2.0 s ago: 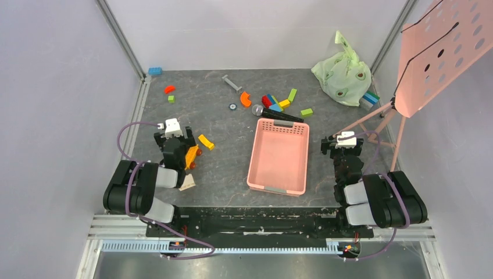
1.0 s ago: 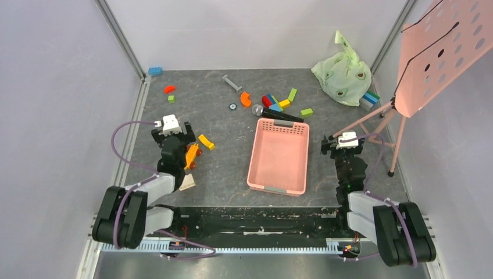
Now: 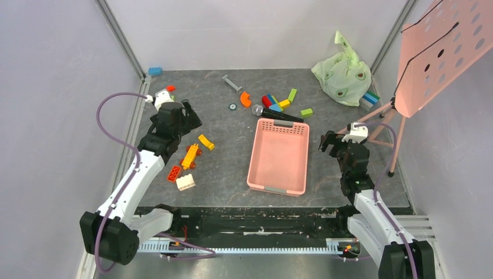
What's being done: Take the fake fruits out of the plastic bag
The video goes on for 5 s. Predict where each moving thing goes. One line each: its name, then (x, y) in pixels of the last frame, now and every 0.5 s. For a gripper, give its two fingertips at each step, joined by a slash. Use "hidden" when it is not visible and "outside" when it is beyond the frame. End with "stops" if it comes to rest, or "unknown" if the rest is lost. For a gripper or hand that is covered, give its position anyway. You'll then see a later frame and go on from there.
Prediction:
light green plastic bag: (343, 75) (343, 75) (343, 75) (343, 75) (343, 75) (344, 74) (326, 70) (298, 68) (260, 92) (238, 122) (232, 131)
robot's left gripper: (175, 127)/(195, 117) (170, 131)/(192, 123) (170, 132)/(192, 126) (170, 133)/(192, 128) (170, 134)/(193, 128) (170, 134)/(193, 128) (171, 134)/(193, 128) (169, 135)/(191, 130) (168, 135)/(190, 130) (170, 136)/(192, 131) (179, 134)/(200, 128)
robot's right gripper: (322, 136)/(344, 138) (298, 130)/(321, 128) (277, 65)/(300, 62) (312, 62)/(333, 64) (320, 62)/(338, 69) (326, 73)/(337, 78) (331, 72)/(332, 72) (298, 48)/(299, 48) (247, 87)/(248, 85) (231, 140)/(237, 120) (248, 120)/(264, 105)

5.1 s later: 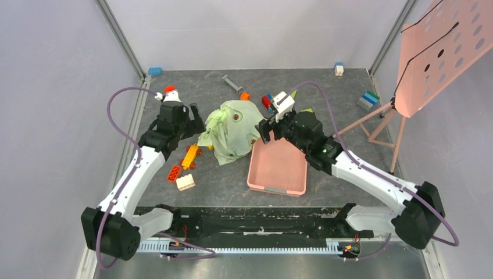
light green plastic bag: (233, 131) (234, 131) (235, 129) (240, 121) (241, 123) (243, 128) (243, 129) (243, 130) (245, 130) stops
robot's left gripper: (182, 130)/(202, 124) (203, 120)/(221, 116) (217, 116)/(226, 115) (226, 102)/(226, 102) (231, 104)/(231, 104) (235, 108)/(235, 108) (235, 109)/(235, 109) (236, 109)/(236, 110) (232, 104)/(241, 113) (236, 108)/(236, 109) (230, 108)/(231, 108)
robot's right gripper: (256, 125)/(273, 112) (261, 136)/(278, 122) (261, 140)/(276, 125) (265, 138)/(278, 124) (253, 130)/(262, 108) (245, 120)/(254, 103) (250, 113)/(258, 96) (250, 114)/(250, 112) (251, 111)/(251, 111) (252, 116)/(252, 116) (269, 111)/(269, 111)

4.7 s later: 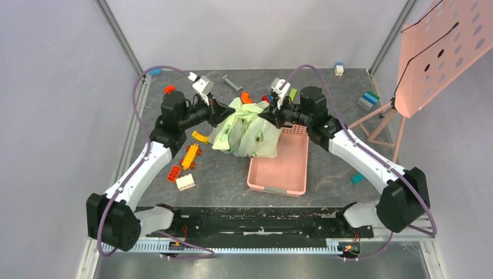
robot's left gripper: (233, 109)/(234, 109) (224, 109)/(225, 109) (213, 117)/(214, 117) (221, 116)/(221, 116) (222, 115)/(222, 115) (207, 114)/(209, 113) (200, 112)/(214, 111) (201, 106)/(221, 117) (220, 114)/(232, 135) (242, 108)/(251, 128) (247, 98)/(255, 114)
robot's right gripper: (259, 113)/(259, 113) (280, 112)/(280, 112) (291, 123)/(293, 123) (273, 115)/(288, 99) (271, 117)/(275, 110) (284, 104)/(284, 104) (281, 100)/(281, 100) (275, 96)/(275, 96) (270, 100)/(270, 100) (265, 105)/(265, 105) (262, 108)/(262, 108)

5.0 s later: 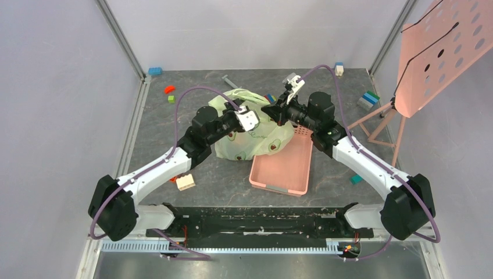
light green plastic bag: (251, 125) (251, 126) (238, 114) (224, 90) (229, 105) (233, 114) (235, 115) (235, 116) stops
robot's left gripper: (248, 99)/(255, 113) (249, 105)/(249, 105) (202, 72)/(202, 72) (196, 56)/(196, 56) (200, 95)/(200, 95) (198, 97)/(198, 97) (201, 98)/(201, 98) (201, 99)/(201, 99) (200, 100)/(200, 100) (200, 101)/(200, 101) (197, 111)/(197, 111)
robot's right gripper: (262, 108)/(262, 108) (264, 106)/(264, 106) (250, 85)/(250, 85) (232, 70)/(232, 70) (243, 118)/(254, 106) (255, 107)/(271, 92) (269, 97)/(289, 92) (267, 99)/(286, 91) (225, 82)/(232, 79) (214, 108)/(216, 107) (219, 115)/(224, 114)

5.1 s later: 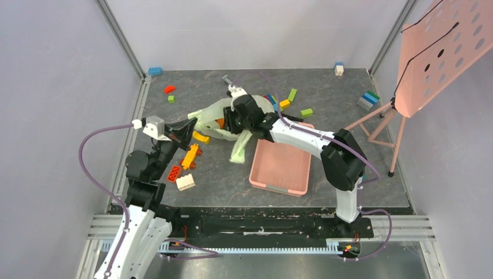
light green plastic bag: (233, 119) (234, 126) (233, 119) (227, 111) (223, 109) (226, 113) (229, 117) stops
robot's left gripper: (195, 117)/(195, 117) (189, 127)/(189, 127) (192, 130)/(192, 130) (192, 127)/(192, 127) (191, 128)/(191, 128) (190, 132)/(190, 132) (188, 138)/(188, 138) (177, 138)/(198, 141) (167, 110)/(191, 109) (178, 121)/(200, 118) (189, 82)/(208, 84)
robot's right gripper: (224, 127)/(230, 125) (228, 146)/(238, 141) (213, 127)/(231, 120) (209, 116)/(228, 112) (211, 120)/(225, 118) (224, 122)/(231, 121) (224, 125)/(231, 122) (226, 127)/(232, 124) (227, 124)/(234, 121) stops

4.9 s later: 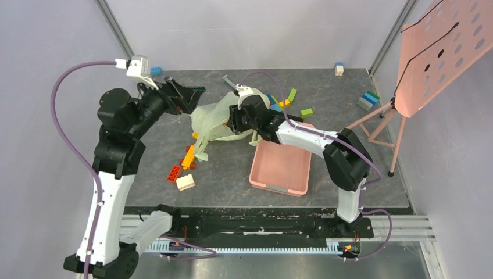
light green plastic bag: (230, 119) (230, 118) (230, 118) (230, 118) (229, 119) (229, 119) (227, 118) (224, 128) (224, 131) stops
robot's left gripper: (185, 85)/(205, 87) (237, 112)/(247, 113) (234, 129)/(243, 129) (226, 125)/(244, 122) (229, 125)/(235, 124) (231, 124)/(231, 124) (228, 126)/(228, 126) (221, 136)/(221, 136) (217, 134)/(217, 134) (225, 135)/(225, 135) (229, 147)/(229, 147)
robot's right gripper: (229, 123)/(236, 121) (234, 116)/(241, 114) (237, 118)/(244, 117) (240, 121)/(247, 120) (239, 124)/(245, 123) (234, 125)/(238, 124) (232, 123)/(233, 123) (233, 144)/(234, 144) (232, 152)/(233, 152) (233, 159)/(234, 159) (233, 159)/(233, 159)

